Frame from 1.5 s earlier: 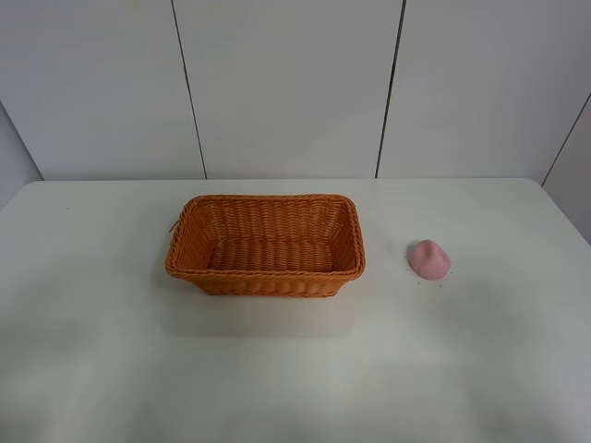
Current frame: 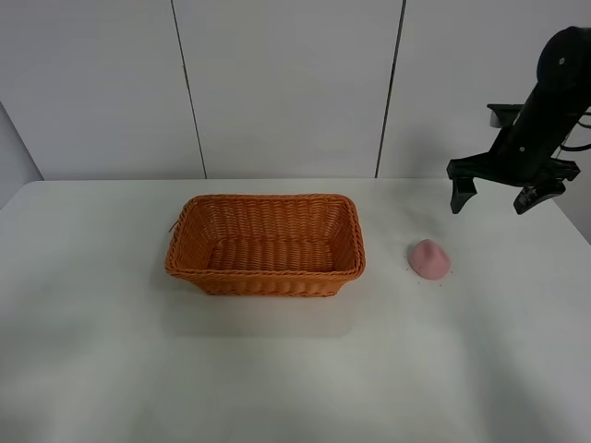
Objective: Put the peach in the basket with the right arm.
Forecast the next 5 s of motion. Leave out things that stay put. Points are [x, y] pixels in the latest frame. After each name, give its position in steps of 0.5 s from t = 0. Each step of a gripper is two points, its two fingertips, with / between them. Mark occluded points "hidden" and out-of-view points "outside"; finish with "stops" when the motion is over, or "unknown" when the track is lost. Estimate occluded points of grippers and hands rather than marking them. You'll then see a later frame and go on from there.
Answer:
pink peach: [429, 259] [429, 259] [429, 259] [429, 259] [432, 260] [435, 249] [444, 151] [404, 131] [312, 179] [272, 228] [263, 250]
black robot gripper: [455, 213]/[519, 214] [417, 222]/[475, 219] [416, 237]/[475, 235] [410, 256]/[465, 255] [416, 266]/[454, 261] [430, 254]/[450, 244] [439, 157]/[460, 147] [397, 137]/[419, 127] [308, 184]/[326, 172] [266, 236]/[284, 222] [240, 243]/[288, 222]

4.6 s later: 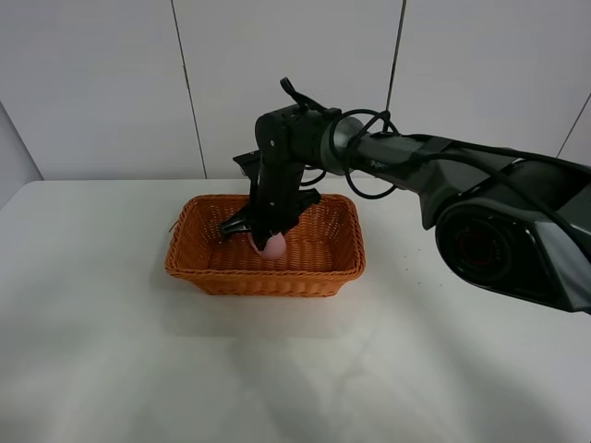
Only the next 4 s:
pink peach: [268, 241] [260, 251] stops
black robot gripper: [260, 250]/[280, 236] [236, 231]/[286, 208] [285, 189]/[338, 172] [350, 147]/[404, 139] [415, 124]/[471, 124] [440, 134]/[501, 134] [497, 176]/[562, 176] outside outside

